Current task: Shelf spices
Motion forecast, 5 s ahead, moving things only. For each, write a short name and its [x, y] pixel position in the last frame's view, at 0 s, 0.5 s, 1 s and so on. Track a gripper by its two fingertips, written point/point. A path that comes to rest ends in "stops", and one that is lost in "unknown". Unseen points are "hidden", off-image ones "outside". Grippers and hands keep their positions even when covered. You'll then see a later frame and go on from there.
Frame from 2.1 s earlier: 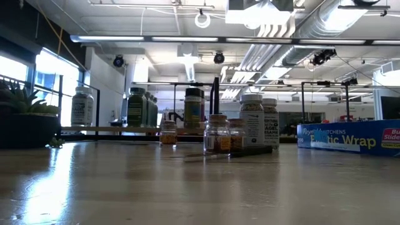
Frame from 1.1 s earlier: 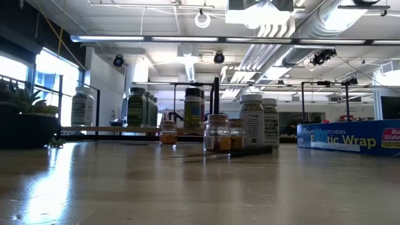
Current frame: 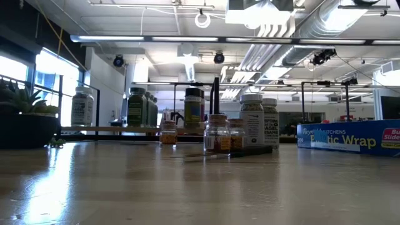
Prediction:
bagel sesame seasoning jar: hidden [164, 7] [156, 66] [162, 78] [157, 72] [129, 5] hidden hidden hidden hidden hidden
robot's left gripper: outside [146, 17]/[125, 3] [155, 64]/[136, 47] [170, 103]/[157, 92] [170, 91]/[159, 83] [153, 13]/outside outside outside outside outside outside
robot's right gripper: outside outside/[168, 2] [155, 50]/[158, 57] [159, 63]/[163, 71] [152, 54]/[160, 68] outside/[186, 12] outside outside outside outside outside

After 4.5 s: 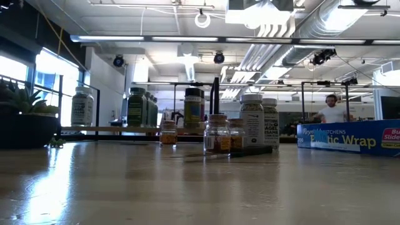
bagel sesame seasoning jar: hidden hidden hidden [127, 4] [108, 10] [101, 14] [104, 19] [116, 2] [108, 12] [100, 21] [101, 42]
robot's left gripper: outside outside outside outside [123, 14]/outside [123, 18]/outside [121, 28]/[98, 11] [121, 3]/outside [106, 16]/[102, 12] [99, 22]/[96, 17] [119, 63]/[116, 61]
robot's right gripper: outside outside outside/[158, 3] [143, 15]/[157, 31] [120, 38]/[137, 52] [113, 31]/[130, 46] [112, 31]/[129, 46] outside outside outside outside

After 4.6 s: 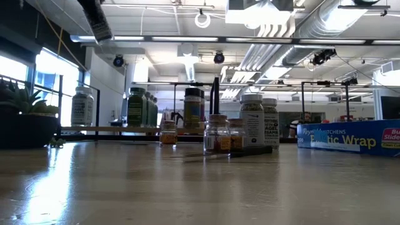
bagel sesame seasoning jar: [98, 22] [102, 47] [106, 71] [111, 96] [109, 100] [106, 105] [104, 110] [104, 110] [104, 110] [102, 109] [99, 109]
robot's left gripper: [102, 28]/[99, 25] [119, 69]/[116, 68] [116, 89]/[115, 87] [111, 99]/[110, 97] [109, 109]/[110, 108] [103, 111]/[104, 110] [102, 111]/[103, 110] [117, 100]/[120, 99] [118, 105]/[120, 104] [116, 104]/[117, 104] [111, 103]/[111, 103]
robot's right gripper: outside outside outside/[159, 17] [134, 36]/[157, 51] [156, 67]/[167, 73] [160, 65]/[167, 73] [153, 62]/[162, 71] stops

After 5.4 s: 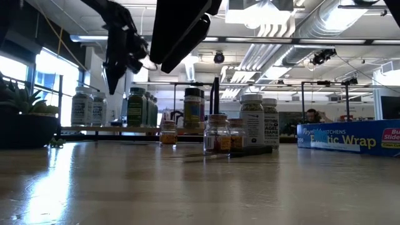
bagel sesame seasoning jar: [99, 109] [99, 109] [99, 109] [99, 109] [99, 109] [99, 109] [99, 109] [102, 109] [102, 110] [105, 110] [107, 110]
bagel sesame seasoning jar: [82, 107] [82, 107] [82, 107] [82, 107] [85, 107] [86, 108] [86, 108] [89, 108] [90, 108] [94, 109] [97, 109]
robot's left gripper: [112, 93]/[112, 93] [92, 56]/[92, 56] [69, 81]/[69, 81] [73, 92]/[73, 92] [79, 94]/[79, 94] [80, 94]/[80, 94] [77, 92]/[77, 92] [80, 92]/[80, 92] [79, 92]/[79, 92] [83, 93]/[83, 93] [84, 94]/[84, 94]
robot's right gripper: [155, 63]/[163, 71] [151, 53]/[159, 64] [119, 23]/[135, 45] [119, 14]/[135, 39] stops

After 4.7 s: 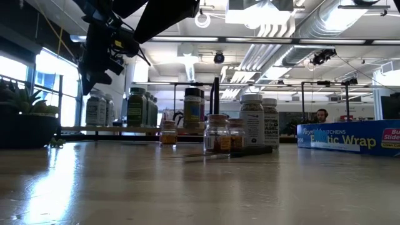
robot's left gripper: [85, 94]/[85, 94] [85, 92]/[85, 92] [96, 96]/[96, 96] [98, 96]/[98, 96] [106, 91]/[106, 91] [119, 93]/[119, 93] [119, 100]/[119, 100] [116, 99]/[116, 99] [105, 83]/[105, 83] [95, 96]/[95, 96] [98, 95]/[98, 95]

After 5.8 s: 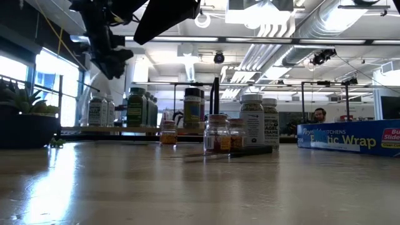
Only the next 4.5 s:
robot's left gripper: [112, 78]/[112, 78] [118, 95]/[118, 95] [116, 96]/[116, 96] [118, 95]/[118, 95] [109, 87]/[109, 87] [105, 91]/[105, 91] [103, 86]/[103, 86] [97, 88]/[97, 88] [94, 90]/[94, 90] [93, 96]/[93, 96]

